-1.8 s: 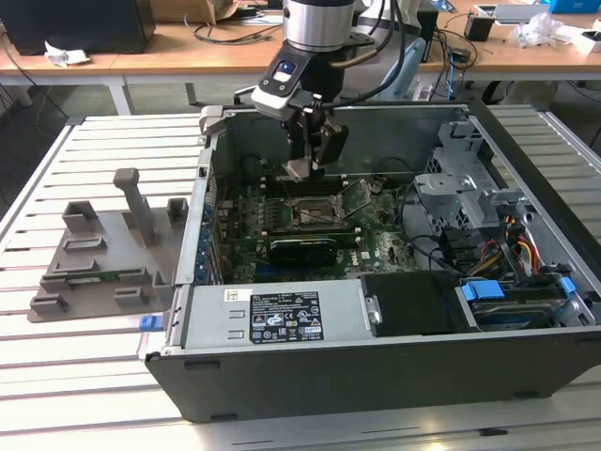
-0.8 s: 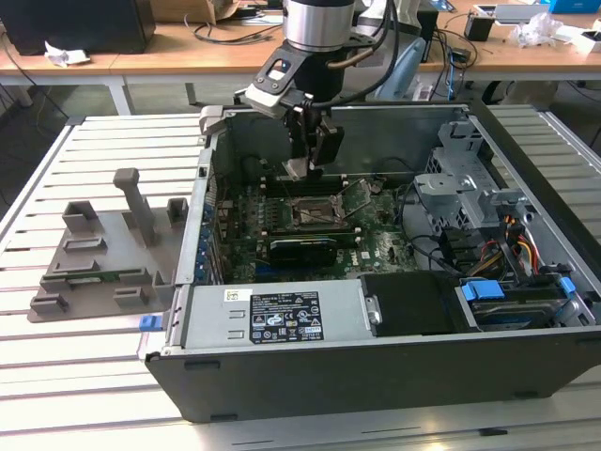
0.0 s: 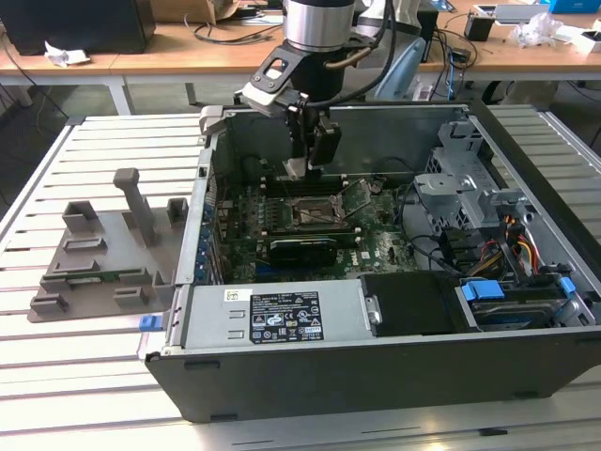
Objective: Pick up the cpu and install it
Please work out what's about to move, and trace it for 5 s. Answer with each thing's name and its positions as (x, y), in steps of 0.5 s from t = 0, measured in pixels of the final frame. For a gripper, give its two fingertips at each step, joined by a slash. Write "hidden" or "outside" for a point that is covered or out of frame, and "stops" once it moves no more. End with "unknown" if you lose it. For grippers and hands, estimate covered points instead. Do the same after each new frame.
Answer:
robot gripper: (313, 178)/(300, 160) (312, 178)/(300, 159) (311, 178)/(302, 159) (309, 179)/(303, 159) (307, 179)/(304, 159) (308, 179)/(305, 159) (310, 179)/(307, 159) (311, 179)/(309, 160) (313, 181)/(310, 161) stops

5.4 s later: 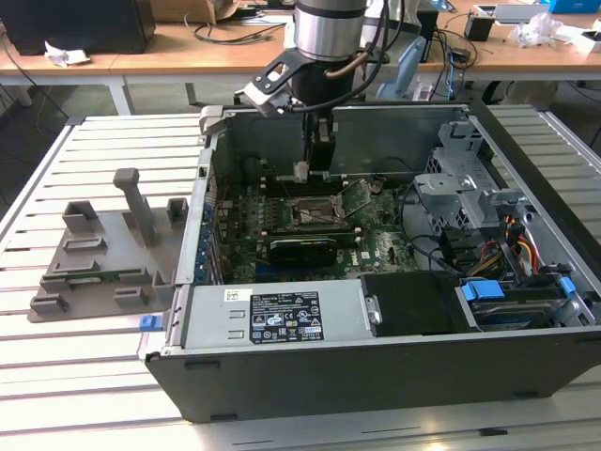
square silver CPU: (312, 173) (312, 175) (313, 176) (313, 178) (314, 179) (315, 180) stops
robot gripper: (316, 184)/(313, 164) (316, 186)/(313, 166) (317, 188)/(314, 168) (317, 189)/(314, 169) (318, 190)/(315, 171) (318, 192)/(316, 172) stops

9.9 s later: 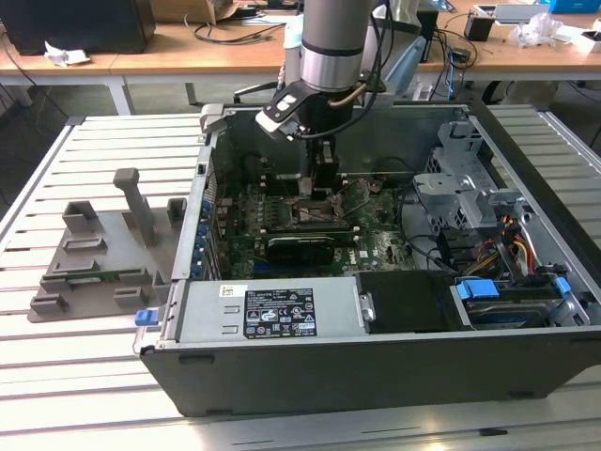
square silver CPU: (316, 188) (315, 189) (315, 190) (314, 191) (314, 192) (314, 193) (314, 195) (314, 197) (314, 200) stops
robot gripper: (318, 199)/(316, 179) (318, 200)/(316, 181) (318, 201)/(316, 182) (318, 202)/(316, 183) (317, 203)/(316, 184) (317, 204)/(316, 185) (317, 206)/(316, 186) (317, 209)/(316, 189) (317, 211)/(316, 191) stops

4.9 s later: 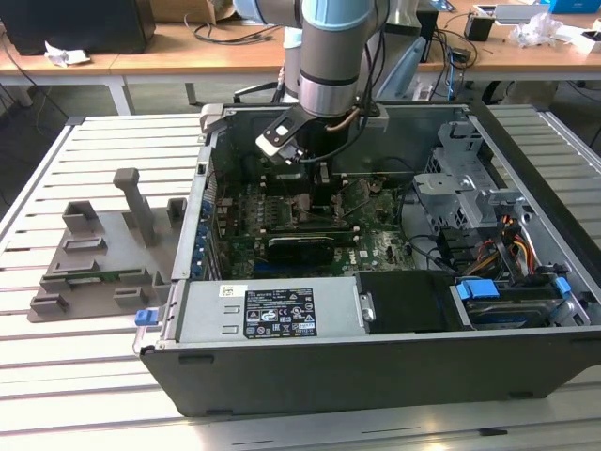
robot gripper: (317, 214)/(316, 195) (317, 216)/(316, 196) (318, 217)/(316, 197) (318, 218)/(316, 199) (318, 218)/(316, 200) (318, 219)/(316, 200) (318, 219)/(316, 199) (318, 218)/(316, 197) (318, 209)/(316, 188) (318, 199)/(316, 179) (318, 189)/(316, 169)

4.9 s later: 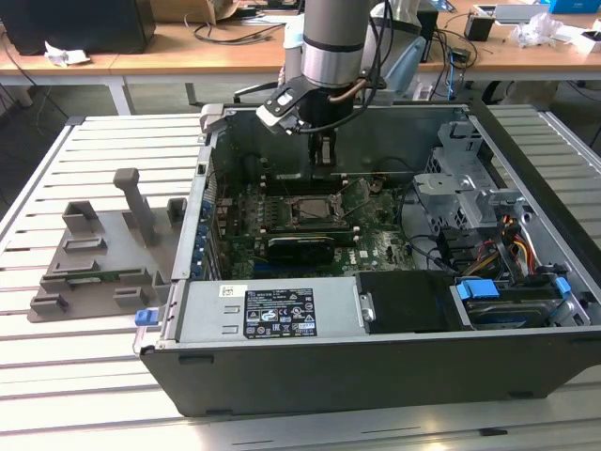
robot gripper: (318, 190)/(316, 170) (318, 185)/(316, 166) (318, 180)/(317, 161) (318, 174)/(317, 156) (318, 169)/(317, 150) (318, 164)/(317, 145) (318, 159)/(317, 140) (318, 155)/(317, 136) (319, 150)/(318, 132) (319, 145)/(318, 126) (319, 141)/(318, 122)

